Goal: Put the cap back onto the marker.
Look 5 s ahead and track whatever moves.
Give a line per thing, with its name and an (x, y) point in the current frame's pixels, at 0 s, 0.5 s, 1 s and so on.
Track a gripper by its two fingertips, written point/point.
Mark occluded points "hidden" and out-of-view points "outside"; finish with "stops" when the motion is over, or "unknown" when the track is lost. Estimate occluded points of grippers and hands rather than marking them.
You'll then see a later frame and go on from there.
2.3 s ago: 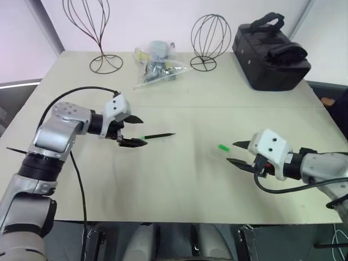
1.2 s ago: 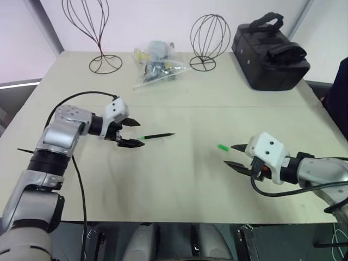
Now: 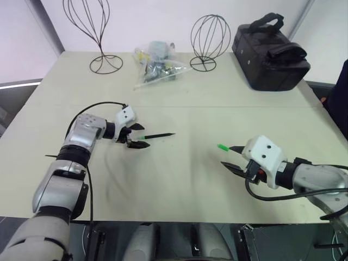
black marker with green end: (156, 136) (156, 136) (156, 135) (156, 135) (163, 133) (171, 127) (169, 126) (167, 128) (163, 130) (161, 129) (166, 129)
left gripper: (145, 128)/(151, 145) (146, 131)/(150, 144) (146, 133)/(149, 141) (147, 136)/(148, 139) (155, 133)/(156, 136) (162, 126)/(162, 129) (159, 125)/(159, 128) (157, 127)/(157, 130) (154, 128)/(154, 131) (152, 128)/(152, 131) (157, 127)/(156, 131)
right gripper: (228, 148)/(220, 162) (228, 148)/(221, 161) (228, 148)/(221, 161) (228, 147)/(221, 160) (231, 144)/(223, 157) (232, 132)/(223, 142) (225, 141)/(217, 151) (226, 143)/(219, 152) (224, 143)/(217, 152) (221, 145)/(217, 150) (219, 143)/(217, 146)

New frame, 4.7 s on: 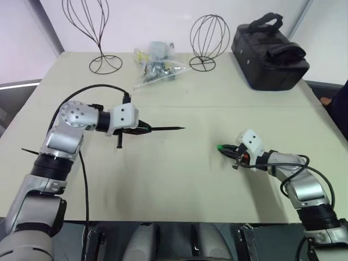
black marker with green end: (161, 129) (169, 130) (177, 130) (184, 131) (185, 131) stops
green marker cap: (223, 148) (221, 144) (219, 141) (217, 137) (215, 138) (214, 139) (215, 138) (216, 138) (215, 138) (213, 136) (210, 134)
left gripper: (152, 127)/(152, 130) (160, 127)/(160, 131) (168, 127)/(168, 131) (175, 127)/(174, 131) stops
right gripper: (220, 146)/(217, 148) (218, 142)/(216, 145) (217, 138)/(215, 141) (215, 134)/(213, 138) (213, 135)/(211, 139) (212, 136)/(210, 140) (212, 136)/(211, 140) (213, 135)/(212, 140) (212, 135)/(211, 139) (210, 133)/(209, 138) (208, 131)/(206, 136)

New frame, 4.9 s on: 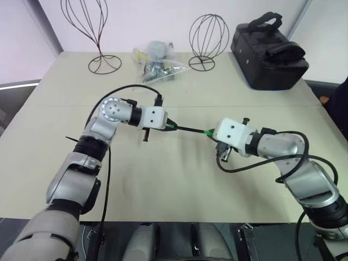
black marker with green end: (187, 129) (184, 131) (183, 132) (183, 130) (182, 129) (176, 128) (179, 134) (188, 135) (221, 129) (240, 140) (244, 145)
green marker cap: (210, 133) (207, 136) (206, 138) (206, 135) (205, 134) (196, 133) (200, 138) (208, 140) (238, 142) (252, 156) (252, 163)
left gripper: (178, 126)/(177, 129) (175, 127)/(174, 131) (173, 128)/(172, 132) (173, 126)/(173, 130) (173, 125)/(172, 129) (190, 129)/(188, 135) (189, 121)/(182, 140) (188, 111)/(183, 139) (174, 107)/(180, 131) (171, 113)/(183, 134) (169, 116)/(182, 135)
right gripper: (208, 130)/(207, 135) (205, 133)/(204, 138) (203, 134)/(202, 139) (203, 132)/(202, 136) (203, 130)/(202, 135) (194, 129)/(192, 135) (198, 135)/(196, 140) (206, 136)/(204, 141) (238, 139)/(234, 143) (253, 152)/(248, 155) (254, 159)/(249, 162)

